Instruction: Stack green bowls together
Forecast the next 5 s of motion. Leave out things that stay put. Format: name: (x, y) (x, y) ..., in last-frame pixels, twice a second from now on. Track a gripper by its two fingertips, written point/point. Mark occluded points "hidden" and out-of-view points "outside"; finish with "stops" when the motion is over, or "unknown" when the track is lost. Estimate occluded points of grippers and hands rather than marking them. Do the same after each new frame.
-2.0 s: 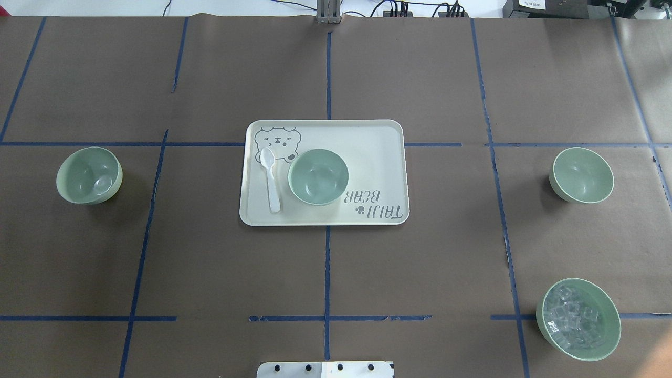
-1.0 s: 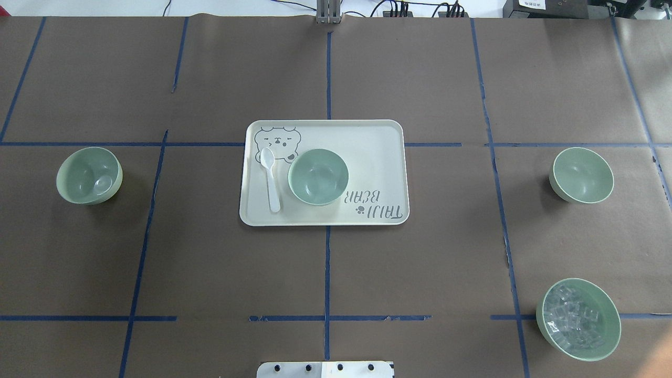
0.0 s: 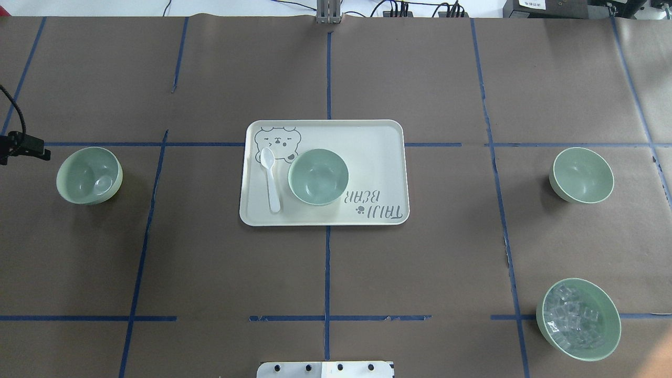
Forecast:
empty green bowl: (89, 175) (89, 175) (90, 176) (90, 176) (94, 172) (114, 142) (132, 110) (139, 98) (154, 93) (219, 123) (280, 153)
empty green bowl: (582, 175) (582, 175) (582, 175) (582, 175) (582, 175) (582, 175) (582, 175) (582, 175) (581, 176) (578, 175) (575, 162)
robot's left gripper: (13, 161)/(52, 157) (44, 181)/(79, 175) (53, 185)/(82, 181) (73, 185)/(77, 184) (78, 184)/(80, 184) (93, 158)/(95, 157) (108, 126)/(110, 125) (117, 117)/(119, 116) (129, 112)/(131, 111) (193, 141)/(195, 140) (261, 176)/(263, 175)
robot's right gripper: outside outside outside outside outside (654, 138)/outside (611, 156)/(645, 158) (597, 175)/(630, 175) (597, 181)/(608, 181) (595, 180)/(596, 180) (592, 163)/(593, 164)

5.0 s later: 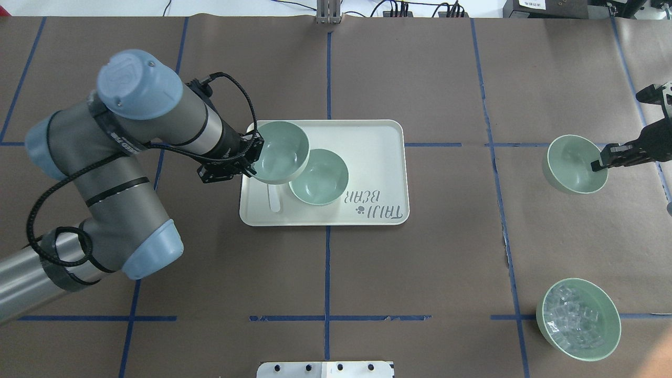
empty green bowl: (277, 152) (308, 165) (321, 173) (320, 171) (318, 166) (318, 171) stops
empty green bowl: (575, 164) (566, 144) (563, 139) (563, 138) (563, 138) (562, 137) (542, 133) (487, 124) (432, 114) (375, 124) (331, 150)
robot's left gripper: (257, 175)/(259, 173) (283, 185)/(285, 184) (298, 192)/(300, 191) (298, 192)/(299, 190) (296, 185)/(298, 184) (295, 182)/(297, 181) (284, 186)/(309, 170) (251, 163)/(289, 143) (198, 140)/(238, 125) (144, 120)/(187, 111) (71, 100)/(116, 97)
robot's right gripper: (592, 165)/(594, 165) (584, 150)/(585, 150) (580, 145)/(582, 145) (579, 145)/(581, 145) (580, 145)/(581, 145) (579, 145)/(581, 145) (575, 140)/(577, 141) (535, 124)/(536, 124) (462, 119)/(464, 120) (398, 131)/(400, 131) (354, 158)/(356, 159)

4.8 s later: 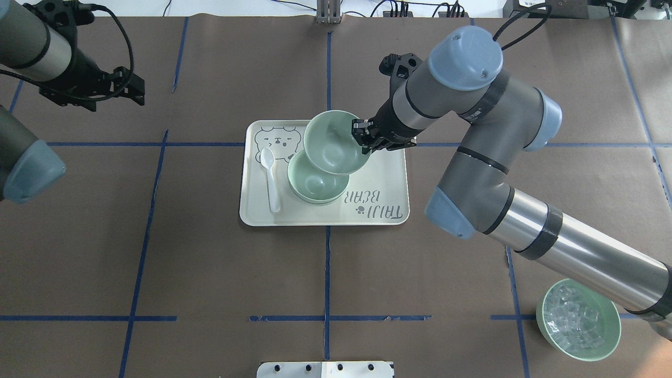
empty green bowl: (337, 143) (320, 162) (319, 167) stops
robot's left gripper: (100, 108)/(144, 103) (27, 86)/(72, 86) outside/(34, 79) outside/(21, 78) outside outside outside outside stops
robot's right gripper: (365, 150)/(367, 150) (348, 168)/(350, 168) (347, 168)/(351, 169) (336, 159)/(365, 163) (392, 127)/(433, 133) (504, 118)/(543, 117) (625, 132)/(661, 123) outside outside outside outside

